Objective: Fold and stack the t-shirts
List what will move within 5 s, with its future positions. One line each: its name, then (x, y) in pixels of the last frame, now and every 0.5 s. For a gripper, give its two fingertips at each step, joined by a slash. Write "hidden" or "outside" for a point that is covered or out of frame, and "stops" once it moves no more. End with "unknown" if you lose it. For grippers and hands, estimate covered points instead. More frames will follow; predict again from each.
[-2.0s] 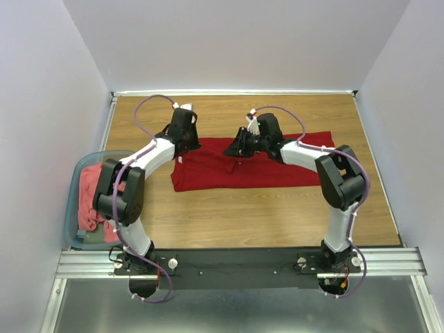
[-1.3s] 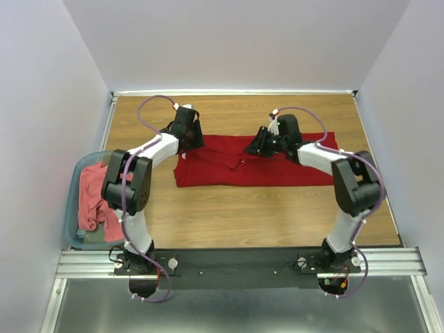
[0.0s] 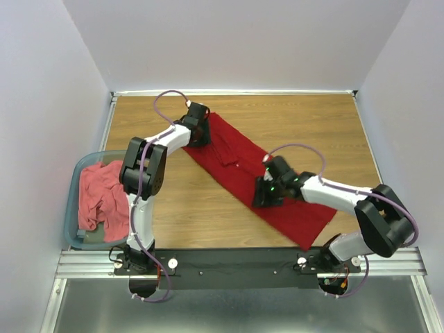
dark red t-shirt: (262, 182) (255, 192) (255, 192) (257, 180) (261, 166) (260, 164) (260, 164) (260, 164) (257, 167) (248, 172) (248, 172)
robot's left gripper: (195, 144)/(206, 143) (183, 121)/(203, 119) (141, 147)/(164, 143) (142, 152)/(165, 148) (153, 153)/(176, 152) (173, 163)/(192, 162) (202, 191)/(217, 192) (209, 201)/(222, 202) (209, 201)/(221, 202) (202, 202)/(216, 204) (200, 208)/(215, 210)
robot's right gripper: (253, 204)/(263, 205) (229, 166)/(237, 165) (215, 147)/(219, 146) (222, 136)/(225, 137) (242, 117)/(247, 119) (277, 141)/(287, 143) (292, 203)/(303, 207) (288, 214)/(295, 217) (274, 221)/(279, 223) (255, 230)/(261, 231) (273, 234)/(281, 236)

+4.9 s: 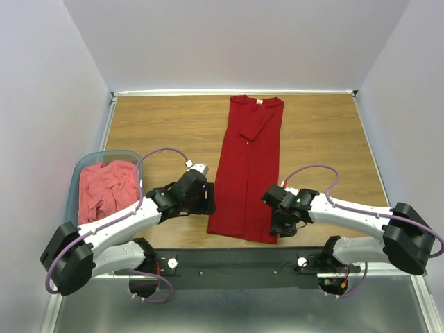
dark red t-shirt: (248, 172) (248, 172) (248, 172) (248, 172) (247, 171) (245, 169) (244, 164) (243, 159) stops
robot's left gripper: (200, 207)/(215, 208) (204, 213)/(219, 216) (206, 222)/(215, 224) (206, 226)/(215, 228) (213, 231)/(213, 231) (219, 252)/(219, 252) (216, 181)/(216, 181) (215, 161)/(215, 161) (210, 159)/(220, 160) (222, 162)/(225, 162) (228, 189)/(230, 189)
robot's right gripper: (271, 233)/(280, 235) (270, 236)/(271, 236) (269, 236)/(269, 236) (269, 236)/(269, 236) (268, 237)/(268, 237) (266, 243)/(266, 243) (279, 179)/(279, 179) (278, 164)/(278, 164) (274, 162)/(277, 163) (263, 159)/(263, 159) (249, 173)/(249, 173)

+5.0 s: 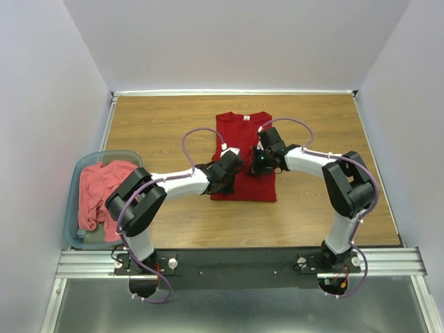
dark red t-shirt: (243, 158) (242, 166) (239, 173) stops
robot's left gripper: (228, 189)/(230, 189) (231, 198)/(233, 199) (223, 208)/(225, 209) (224, 208)/(226, 209) (225, 208)/(227, 209) (217, 199)/(224, 200) (204, 205)/(214, 205) (201, 207)/(212, 207) (200, 209)/(212, 209) (198, 212)/(211, 212) (202, 219)/(209, 219)
robot's right gripper: (249, 173)/(249, 173) (255, 139)/(256, 139) (242, 172)/(244, 172) (230, 184)/(232, 184) (231, 142)/(233, 142) (249, 167)/(252, 167) (267, 202)/(275, 204) (269, 212)/(278, 215) (267, 211)/(274, 214) (270, 214)/(270, 214) (271, 214)/(271, 214)

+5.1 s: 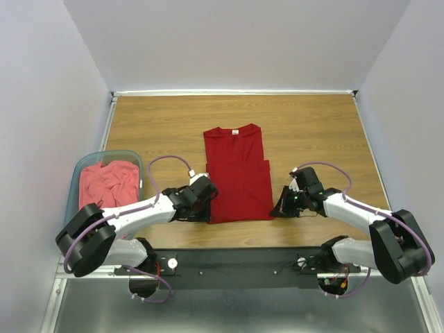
dark red t-shirt: (237, 176) (238, 176) (238, 176) (239, 176) (239, 177) (239, 177) (239, 180) (237, 193) (236, 176) (237, 162) (236, 146)
robot's left gripper: (203, 218)/(210, 218) (206, 215)/(213, 215) (205, 219)/(212, 219) (208, 220)/(216, 220) (211, 221)/(218, 221) (210, 222)/(217, 222) (212, 224)/(212, 224) (211, 240)/(211, 240) (209, 202)/(209, 202) (204, 170)/(204, 170) (206, 148)/(206, 148)
robot's right gripper: (271, 214)/(271, 214) (272, 215)/(272, 215) (272, 215)/(272, 215) (272, 216)/(272, 216) (273, 216)/(273, 216) (273, 216)/(273, 216) (272, 219)/(272, 219) (276, 227)/(276, 227) (273, 184)/(273, 184) (268, 153)/(268, 153) (268, 134)/(268, 134)

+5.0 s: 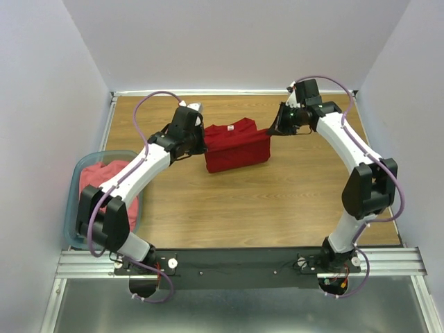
dark red t-shirt: (236, 146) (233, 146) (239, 191) (237, 177) (237, 170) (236, 166) (236, 164) stops
robot's left gripper: (206, 148)/(206, 148) (208, 165)/(208, 165) (219, 229)/(219, 229) (213, 189)/(213, 189) (203, 164)/(203, 164) (205, 161)/(205, 161) (194, 161)/(204, 158) (216, 158)/(220, 158) (212, 146)/(212, 146) (208, 139)/(213, 137) (218, 180)/(219, 180)
robot's right gripper: (268, 134)/(268, 134) (270, 157)/(270, 157) (282, 215)/(282, 215) (282, 179)/(282, 179) (267, 147)/(267, 147) (262, 152)/(262, 152) (260, 144)/(266, 146) (258, 143)/(262, 143) (245, 141)/(247, 143) (256, 137)/(257, 139) (254, 167)/(254, 169)

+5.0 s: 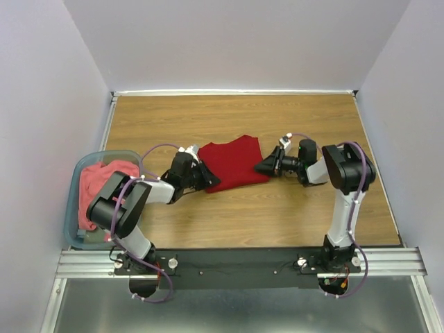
robot's left gripper: (218, 180)/(219, 180) (208, 173)/(211, 171) (208, 176)/(208, 176) (204, 174)/(204, 174) (208, 148)/(208, 148) (196, 139)/(202, 137) (164, 142)/(178, 138) (144, 155)/(163, 148) (148, 156)/(167, 149) (174, 170)/(189, 162) (194, 172)/(207, 163)
robot's right gripper: (254, 167)/(254, 169) (254, 160)/(255, 162) (214, 169)/(215, 171) (226, 166)/(229, 169) (242, 140)/(244, 143) (248, 139)/(253, 143) (205, 173)/(215, 166) (195, 185)/(201, 178) (202, 180)/(202, 180) (206, 173)/(206, 173) (205, 174)/(205, 174)

